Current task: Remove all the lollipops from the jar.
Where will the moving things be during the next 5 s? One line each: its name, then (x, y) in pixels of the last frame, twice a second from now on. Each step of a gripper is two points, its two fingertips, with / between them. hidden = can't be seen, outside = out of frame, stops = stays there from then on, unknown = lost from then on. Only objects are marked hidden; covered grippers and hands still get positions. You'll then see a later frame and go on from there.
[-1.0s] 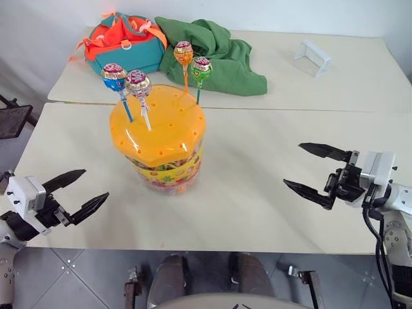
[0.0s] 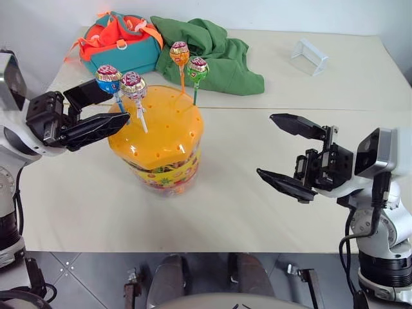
blue lollipop: (113, 90) (100, 123) (83, 164) (75, 193) (74, 190) (71, 192) (68, 195) (71, 192) (70, 192) (68, 194) (64, 197)
pink and white lollipop: (135, 97) (135, 97) (134, 97) (134, 97) (135, 97) (116, 88) (40, 37) (70, 172) (85, 194) (80, 192) (76, 194)
green lollipop: (197, 77) (197, 77) (196, 77) (196, 77) (197, 77) (192, 77) (186, 78) (193, 77) (192, 77) (191, 77) (211, 88)
orange lollipop: (180, 62) (179, 62) (178, 62) (178, 62) (180, 63) (177, 63) (169, 64) (176, 63) (174, 63) (173, 63) (166, 65)
left gripper: (116, 86)/(130, 115) (101, 125)/(112, 140) (81, 169)/(90, 176) (61, 175)/(78, 187) (83, 98)/(88, 136) (143, 95)/(143, 126) (57, 40)/(63, 44) (81, 173)/(86, 176) (65, 163)/(76, 177) (50, 115)/(57, 144) (58, 121)/(64, 152)
right gripper: (269, 117)/(256, 169) (264, 135)/(258, 188) (257, 156)/(261, 208) (259, 160)/(265, 212) (286, 123)/(277, 185) (270, 126)/(261, 188) (256, 130)/(255, 196) (238, 158)/(248, 213) (236, 116)/(237, 166) (194, 77)/(183, 113) (211, 93)/(203, 109)

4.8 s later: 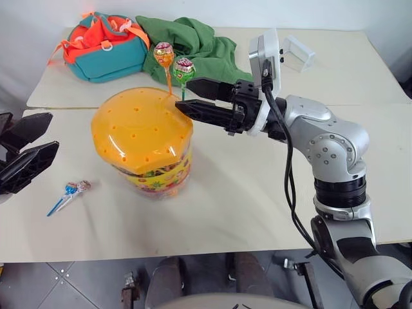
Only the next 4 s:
green lollipop: (184, 78) (251, 104) (297, 141) (304, 174) (303, 176) stops
orange lollipop: (165, 64) (168, 67) (170, 69) (171, 70) (180, 65) (221, 42) (263, 19) (321, 139) (297, 156)
left gripper: (53, 115)/(59, 143) (66, 131)/(70, 167) (77, 150)/(80, 189) (63, 146)/(68, 179) (37, 124)/(43, 149) (47, 132)/(50, 161) (57, 140)/(57, 173) (78, 168)/(83, 205) (76, 164)/(88, 194)
right gripper: (184, 84)/(174, 104) (251, 107)/(246, 117) (297, 140)/(295, 145) (277, 134)/(275, 147) (212, 66)/(208, 89) (234, 43)/(228, 58) (256, 21)/(248, 28) (318, 139)/(314, 143) (309, 119)/(299, 145)

